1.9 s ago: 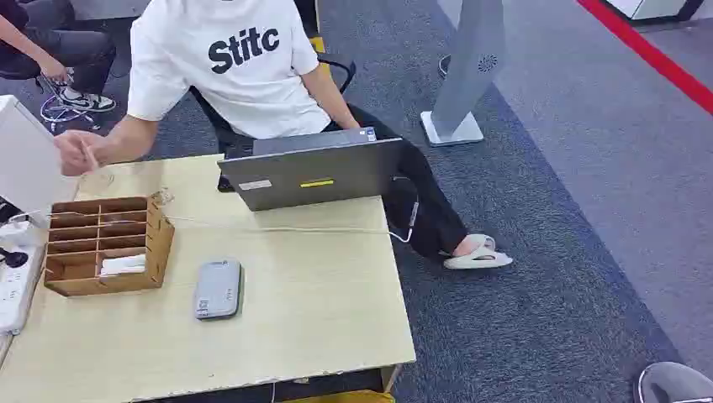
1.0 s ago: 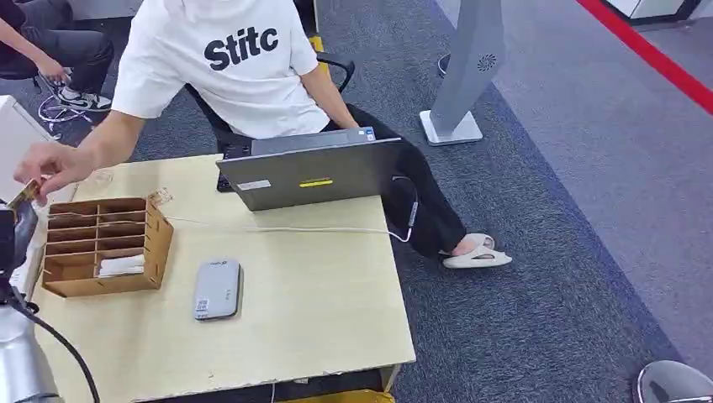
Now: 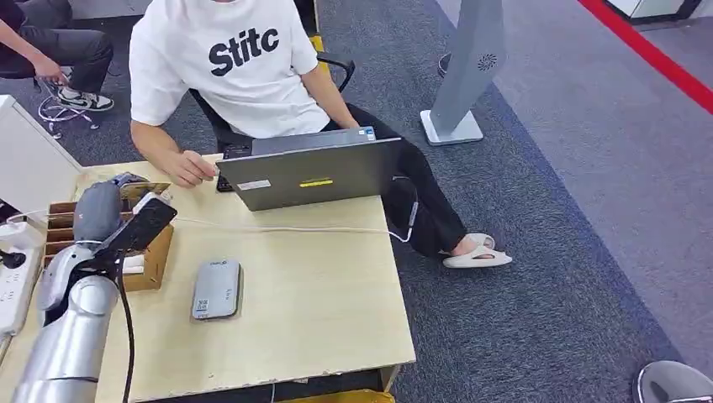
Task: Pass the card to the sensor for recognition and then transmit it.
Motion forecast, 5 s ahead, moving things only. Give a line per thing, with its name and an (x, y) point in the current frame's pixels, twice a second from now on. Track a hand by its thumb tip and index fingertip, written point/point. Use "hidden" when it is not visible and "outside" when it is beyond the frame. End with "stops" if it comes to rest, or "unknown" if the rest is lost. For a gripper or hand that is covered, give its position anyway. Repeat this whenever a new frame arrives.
brown patterned card: (145, 191) (193, 215) (197, 229) (188, 247) (189, 264) (200, 267) (212, 268) (223, 252) (187, 207) (4, 156) hidden
robot hand: (143, 198)/(139, 180) (187, 222)/(193, 206) (195, 234)/(196, 219) (186, 253)/(188, 237) (187, 271)/(191, 256) (200, 273)/(204, 259) (212, 274)/(216, 260) (222, 257)/(226, 243) (186, 212)/(187, 198) (0, 174)/(0, 157) (0, 191)/(0, 175)
human hand on the left: (214, 170)/(211, 179) (222, 183)/(216, 191) (222, 186)/(217, 195) (223, 185)/(223, 200) (220, 173)/(228, 196) (220, 171)/(230, 193) (214, 169)/(226, 197) (206, 185)/(207, 193) (175, 186)/(158, 203) (25, 142)/(8, 176) (13, 165)/(0, 157)
human hand on the right: (349, 136)/(361, 143) (349, 136)/(361, 143) (348, 136)/(360, 143) (347, 136)/(358, 143) (269, 125)/(274, 134) (239, 132)/(235, 140) (237, 135)/(231, 143) (251, 128)/(255, 136) (351, 134)/(363, 140) (363, 134)/(377, 141) (363, 134)/(377, 141)

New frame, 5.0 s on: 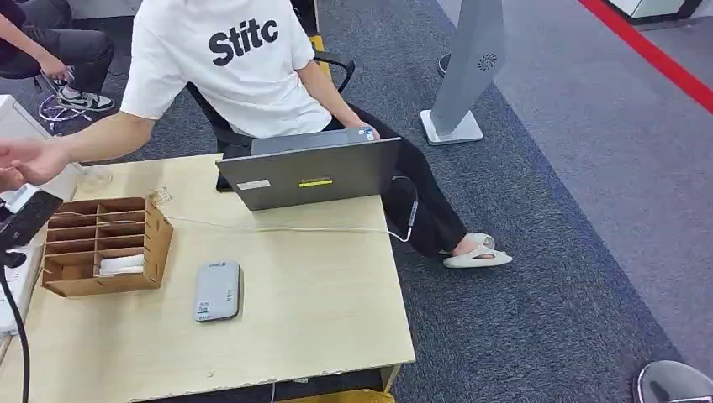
brown patterned card: hidden (8, 181) (17, 193) (116, 186) (153, 192) (152, 197) stops
robot hand: (0, 191)/(0, 175) (6, 191)/(0, 177) (21, 206)/(6, 185) (41, 229)/(2, 198) (72, 236)/(9, 189) (102, 246)/(39, 186) (120, 264)/(77, 197) (124, 292)/(109, 218) (119, 309)/(116, 236) (115, 305)/(107, 241) (121, 292)/(125, 269)
human hand on the left: (13, 165)/(0, 157) (16, 178)/(0, 181) (25, 180)/(4, 187) (113, 180)/(109, 191) (158, 188)/(154, 197) (221, 151)/(221, 158) (253, 117)/(258, 127) (242, 114)/(246, 123) (241, 114)/(246, 123) (244, 116)/(248, 124) (137, 165)/(126, 170)
human hand on the right: (363, 134)/(377, 141) (363, 134)/(377, 141) (363, 134)/(377, 141) (363, 134)/(376, 141) (361, 110)/(371, 117) (346, 84)/(357, 89) (335, 73)/(346, 79) (326, 75)/(336, 80) (342, 120)/(358, 123) (345, 119)/(359, 126) (352, 120)/(364, 126)

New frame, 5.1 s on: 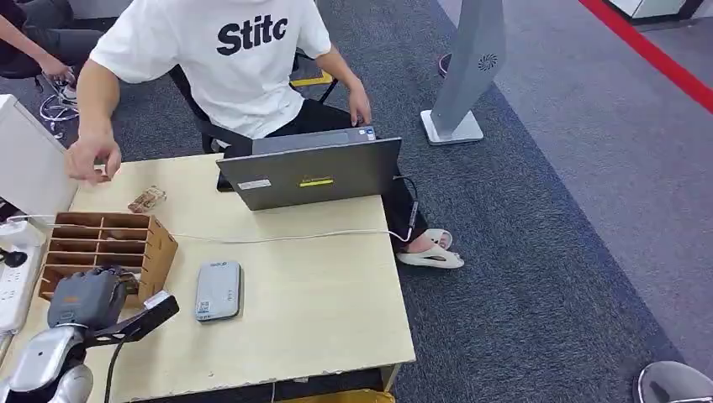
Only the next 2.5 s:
beige card: (126, 281) (126, 279) (127, 273) (97, 261) (58, 249) hidden
robot hand: (123, 289)/(130, 276) (123, 288)/(131, 275) (121, 280)/(125, 267) (86, 265)/(86, 250) (36, 247)/(33, 231) (10, 225)/(9, 208)
human hand on the left: (110, 177)/(96, 181) (125, 208)/(109, 217) (119, 206)/(107, 214) (95, 208)/(77, 222) (46, 200)/(25, 217) (13, 170)/(7, 175)

